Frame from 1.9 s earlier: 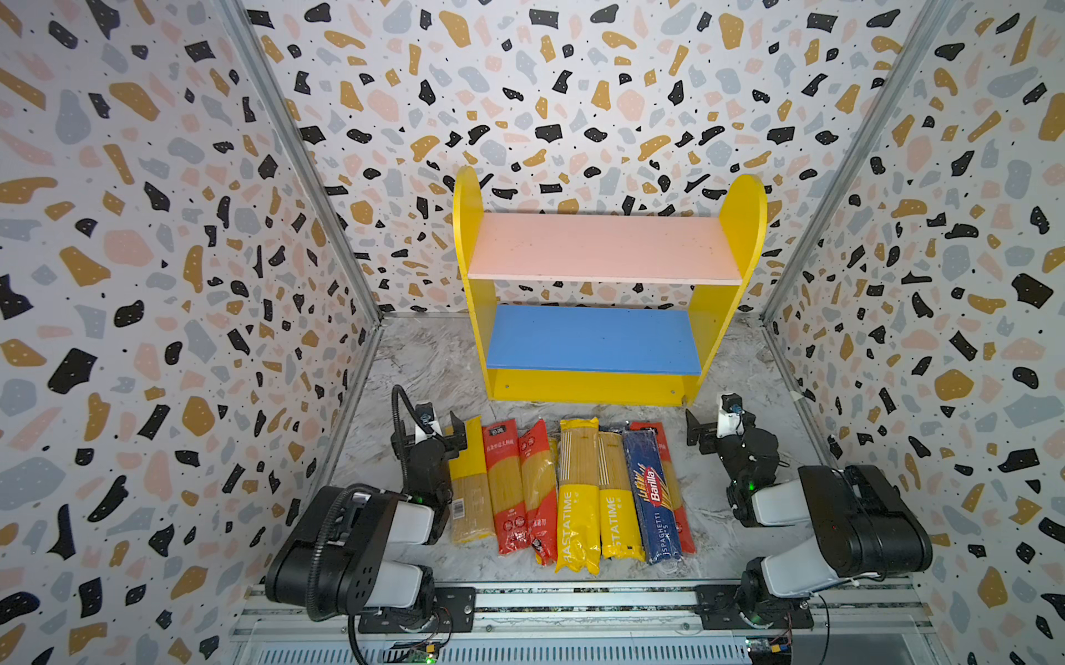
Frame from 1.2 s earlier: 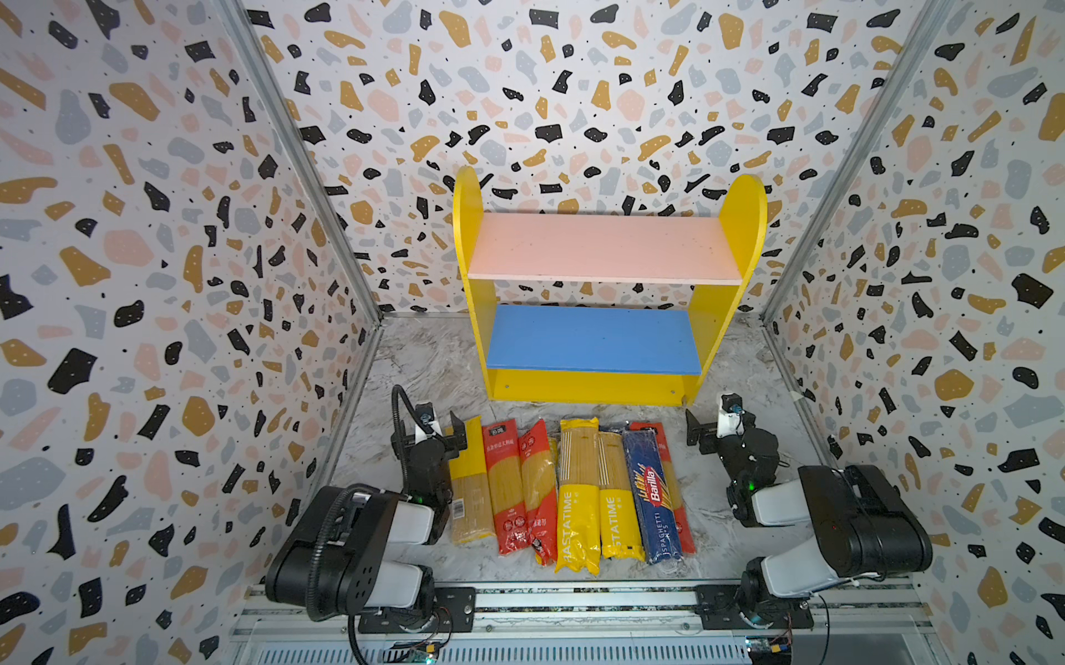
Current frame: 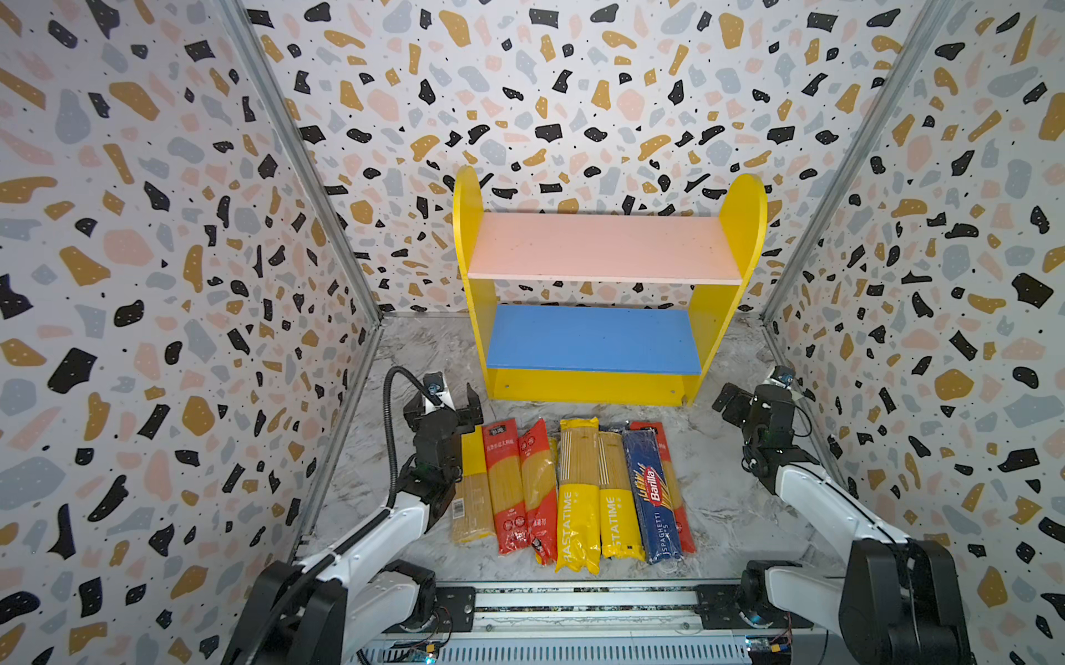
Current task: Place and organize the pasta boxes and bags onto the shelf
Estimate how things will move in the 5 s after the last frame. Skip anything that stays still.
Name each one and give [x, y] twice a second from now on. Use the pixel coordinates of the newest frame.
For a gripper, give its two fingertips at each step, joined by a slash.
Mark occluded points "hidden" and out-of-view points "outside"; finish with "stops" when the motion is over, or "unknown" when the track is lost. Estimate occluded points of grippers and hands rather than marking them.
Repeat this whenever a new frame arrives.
robot's left gripper: [425, 394]/[469, 387] [491, 431]/[532, 432] [562, 480]/[604, 503] [549, 479]/[593, 501] [525, 474]/[570, 492] [520, 472]/[566, 489] [510, 469]/[557, 484] [505, 466]/[553, 482] stops
robot's right gripper: [725, 386]/[762, 406] [669, 443]/[705, 454] [650, 518]/[690, 520] [640, 529]/[679, 530] [638, 534]/[678, 534] [644, 532]/[678, 535] [654, 531]/[675, 532] [663, 527]/[683, 528] [658, 494]/[677, 494] [648, 517]/[667, 517] [639, 519]/[663, 518]

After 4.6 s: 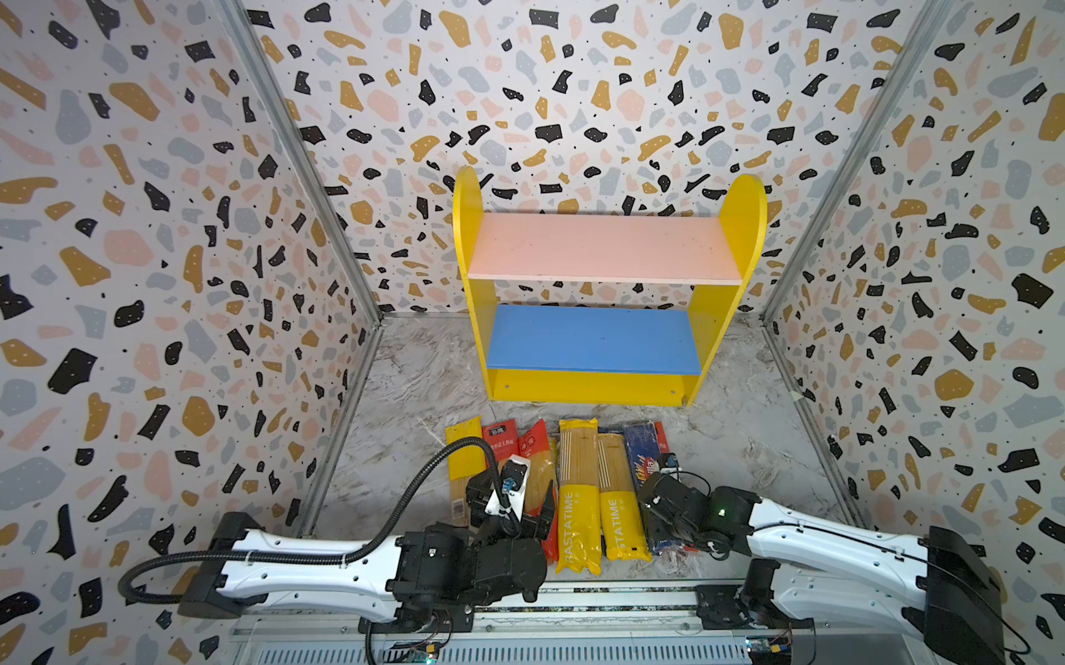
blue Barilla spaghetti bag: [649, 490] [647, 489] [651, 487] [646, 474] [651, 406] [662, 356] [676, 342] stops
robot's left gripper: [502, 464]/[551, 480] [500, 465]/[548, 480] [497, 460]/[547, 475] [501, 457]/[552, 473] [510, 449]/[562, 465] [510, 443]/[561, 458] [515, 438]/[565, 454] [516, 437]/[566, 454] [515, 437]/[564, 453] [511, 443]/[561, 459] [489, 456]/[538, 466]
robot's right gripper: [643, 518]/[668, 518] [640, 518]/[658, 517] [644, 516]/[659, 516] [641, 508]/[654, 508] [643, 440]/[657, 440] [653, 387]/[668, 388] [666, 371]/[680, 372] [665, 356]/[680, 357] [660, 344]/[690, 346] [654, 363]/[687, 365] [601, 470]/[634, 463]

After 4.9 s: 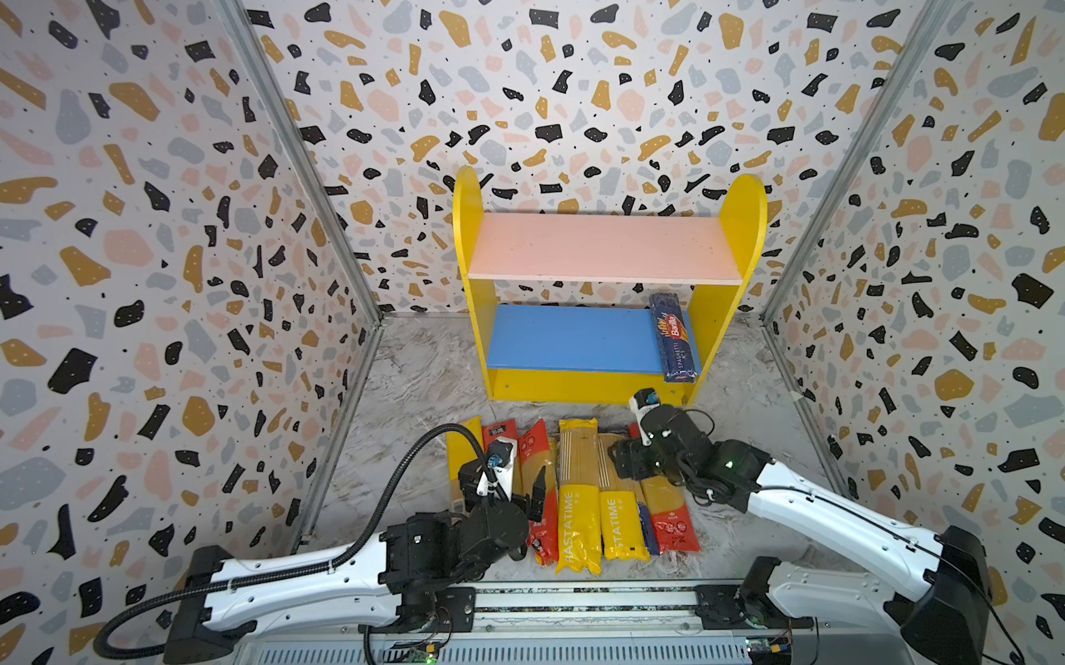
yellow Pastatime spaghetti bag: [579, 495] [579, 495] [579, 495] [580, 495] [591, 495] [598, 493] [604, 479] [621, 374] [631, 347] stops
robot's left gripper: [494, 455]/[543, 466] [478, 457]/[527, 464] [476, 458]/[524, 465] [473, 458]/[521, 464] [475, 458]/[523, 465] [480, 457]/[529, 465] [481, 453]/[530, 460] [485, 450]/[536, 458] stops
robot's right gripper: [610, 450]/[643, 445] [574, 516]/[611, 504] [557, 525]/[595, 514] [560, 524]/[587, 517] [583, 518]/[598, 516] [596, 516]/[605, 515] [600, 492]/[608, 492] [613, 398]/[620, 399] [622, 367]/[631, 369] [626, 354]/[644, 356] [624, 345]/[653, 348]

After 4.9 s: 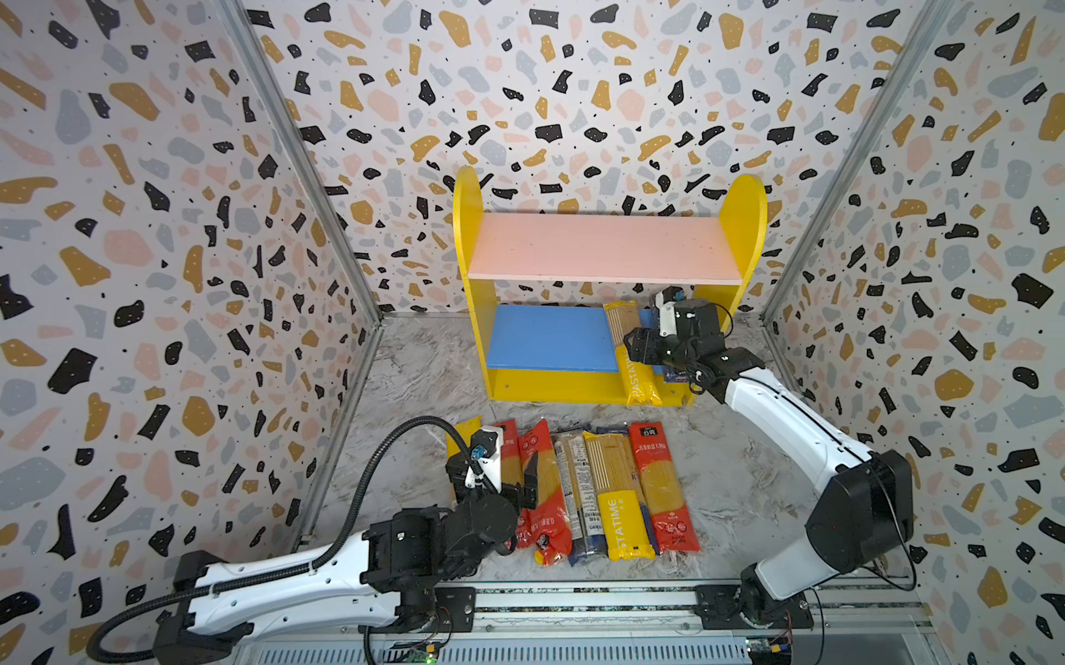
yellow Pastatime spaghetti bag: [619, 495] [619, 495] [619, 495] [619, 495] [616, 494] [616, 490] [625, 488] [621, 487] [607, 485] [596, 452] [596, 380]
robot's right gripper: [624, 339]/[653, 341] [609, 405]/[641, 401] [605, 503]/[638, 493] [605, 527]/[640, 519] [602, 524]/[636, 517] [605, 518]/[629, 513] [626, 511]/[644, 511] [618, 514]/[631, 515] [605, 512]/[615, 514] [598, 493]/[605, 495] [593, 406]/[600, 409]

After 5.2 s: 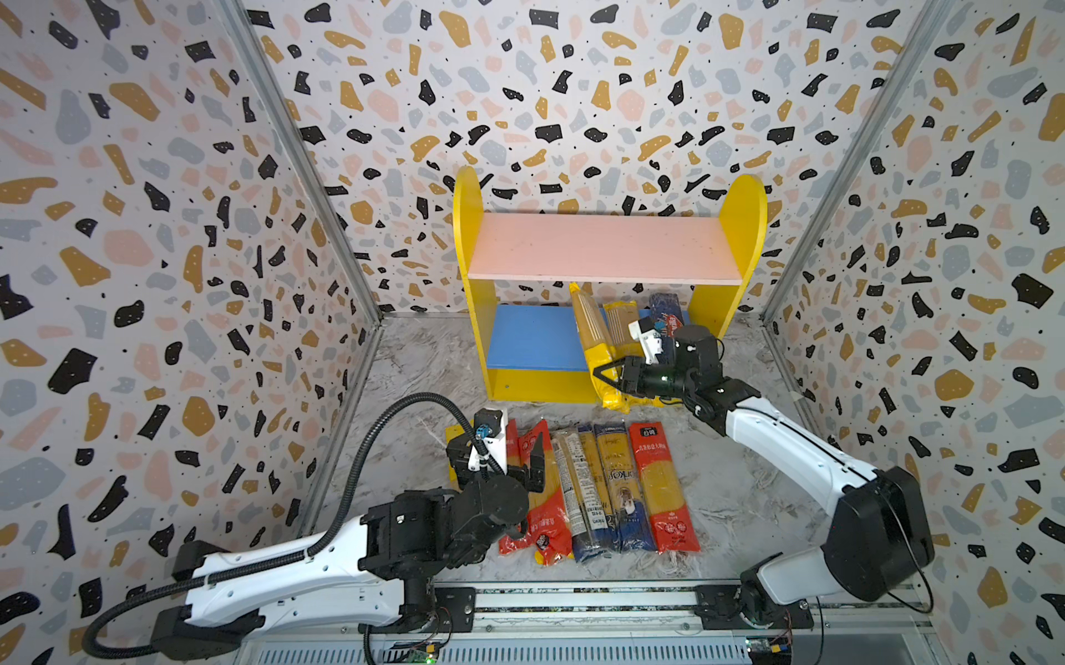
robot's left gripper: [486, 426]/[540, 434] [495, 423]/[550, 433] [478, 424]/[533, 431] [468, 428]/[523, 434] [464, 429]/[518, 435] [462, 431]/[515, 436] [462, 438]/[515, 441] [497, 471]/[544, 476] [525, 504]/[569, 506] [538, 510]/[579, 511] [536, 512]/[559, 510]
robot's right gripper: [595, 371]/[603, 375] [580, 359]/[592, 362] [574, 354]/[588, 354] [593, 348]/[608, 349] [589, 353]/[604, 354] [581, 358]/[608, 359] [574, 362]/[608, 361] [574, 410]/[618, 404] [619, 443]/[664, 438] [623, 453]/[667, 447] [622, 454]/[666, 448]

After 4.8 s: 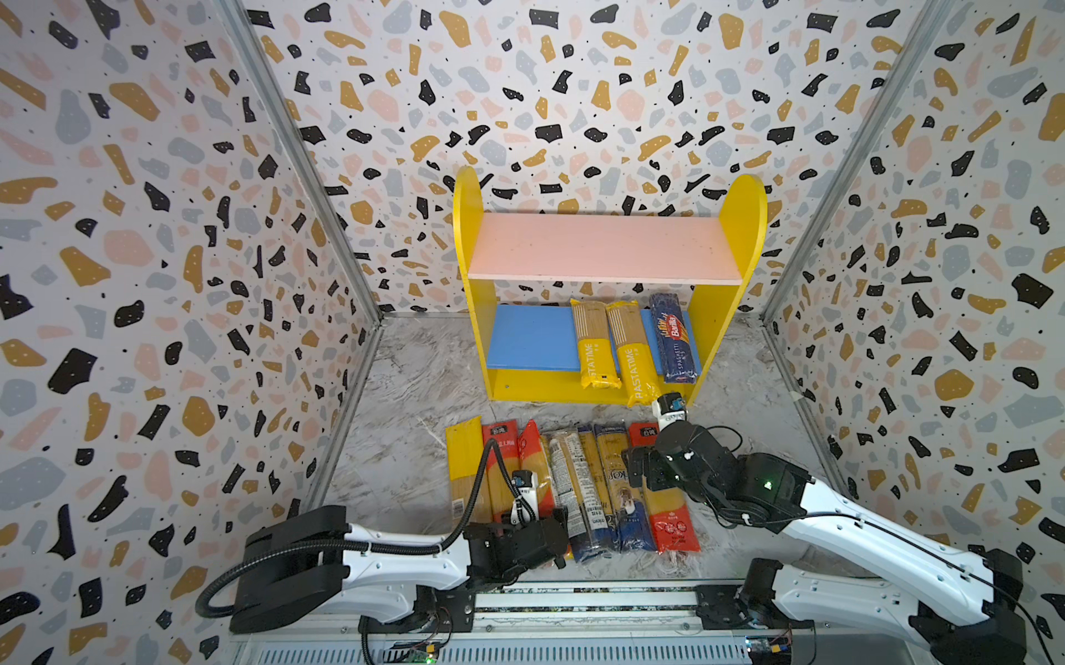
red spaghetti bag: [538, 490] [531, 489] [531, 489] [526, 480] [526, 451] [522, 405] [539, 370] [559, 343] [561, 336] [558, 331] [553, 329]
robot's left gripper: [535, 512]/[567, 510] [535, 511]/[550, 510] [526, 508]/[538, 509] [521, 502]/[530, 504] [522, 478]/[531, 480] [519, 434]/[529, 435] [532, 395]/[541, 396] [556, 367]/[564, 368] [559, 351]/[567, 352] stops
robot's right gripper: [623, 454]/[667, 448] [620, 456]/[664, 449] [615, 456]/[659, 448] [615, 456]/[658, 448] [614, 448]/[657, 440] [617, 441]/[659, 432] [628, 431]/[672, 425] [641, 419]/[685, 416] [654, 409]/[697, 409] stops

